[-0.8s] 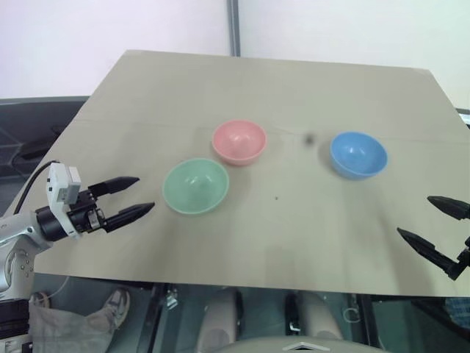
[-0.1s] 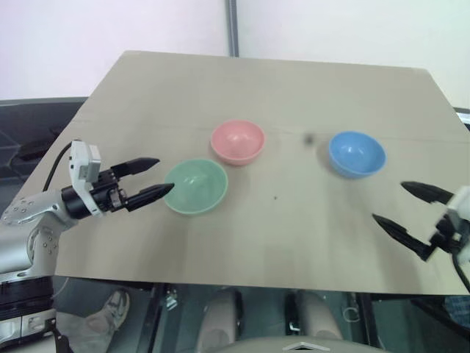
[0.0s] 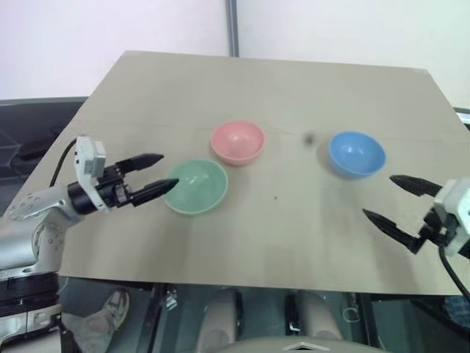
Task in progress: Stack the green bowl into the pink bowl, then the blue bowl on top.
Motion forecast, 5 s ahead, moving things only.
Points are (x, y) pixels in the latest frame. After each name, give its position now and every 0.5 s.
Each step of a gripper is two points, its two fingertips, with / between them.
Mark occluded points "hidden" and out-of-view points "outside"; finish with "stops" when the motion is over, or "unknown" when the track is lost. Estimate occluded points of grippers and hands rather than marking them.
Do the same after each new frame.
pink bowl: (239, 143) (239, 143) (245, 141) (239, 142) (241, 141) (253, 143) (274, 159) (277, 170) (274, 180) stops
green bowl: (195, 187) (195, 187) (203, 184) (195, 186) (199, 184) (200, 184) (200, 184) (200, 184) (200, 184) (200, 184) (207, 177)
left gripper: (164, 156)/(179, 180) (167, 147)/(186, 172) (195, 110)/(205, 146) (252, 118)/(253, 146) (251, 140)/(248, 164) (253, 154)/(253, 166) (262, 169)/(257, 183) (267, 166)/(254, 189) (270, 159)/(249, 192) (248, 154)/(235, 194) (207, 170)/(195, 206)
right gripper: (390, 177)/(363, 210) (321, 154)/(309, 190) (330, 163)/(314, 199) (372, 182)/(343, 214) (385, 189)/(351, 218) (389, 198)/(354, 226) (396, 194)/(360, 223) (397, 191)/(360, 220) (395, 189)/(359, 219) (374, 181)/(345, 213) (359, 187)/(336, 221)

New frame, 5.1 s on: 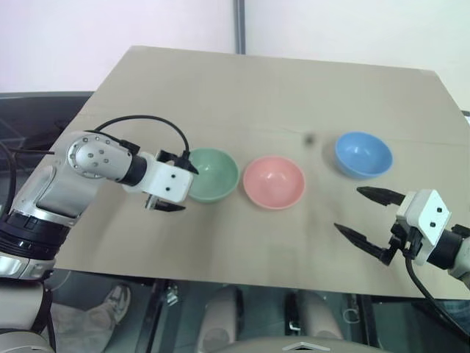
green bowl: (209, 175) (203, 176) (216, 152) (256, 168) (269, 177) (272, 179) (272, 179) (272, 179) (273, 175) (272, 173) (268, 174)
blue bowl: (363, 155) (363, 155) (363, 155) (363, 155) (359, 154) (360, 154) (366, 152) (301, 154) (280, 168) (278, 175) (272, 174)
left gripper: (199, 174)/(186, 208) (203, 189)/(189, 222) (210, 170)/(211, 186) (245, 180)/(239, 192) (261, 154)/(251, 191) (231, 150)/(234, 189) (219, 156)/(228, 194) (212, 164)/(221, 198) (209, 166)/(218, 199) (211, 165)/(222, 197) (214, 163)/(225, 193)
right gripper: (356, 189)/(334, 224) (354, 194)/(331, 230) (354, 194)/(332, 231) (360, 195)/(335, 229) (368, 186)/(342, 218) (364, 162)/(343, 188) (359, 161)/(345, 173) (303, 171)/(285, 182) (280, 163)/(267, 190) (279, 152)/(264, 187) (261, 118)/(239, 142)

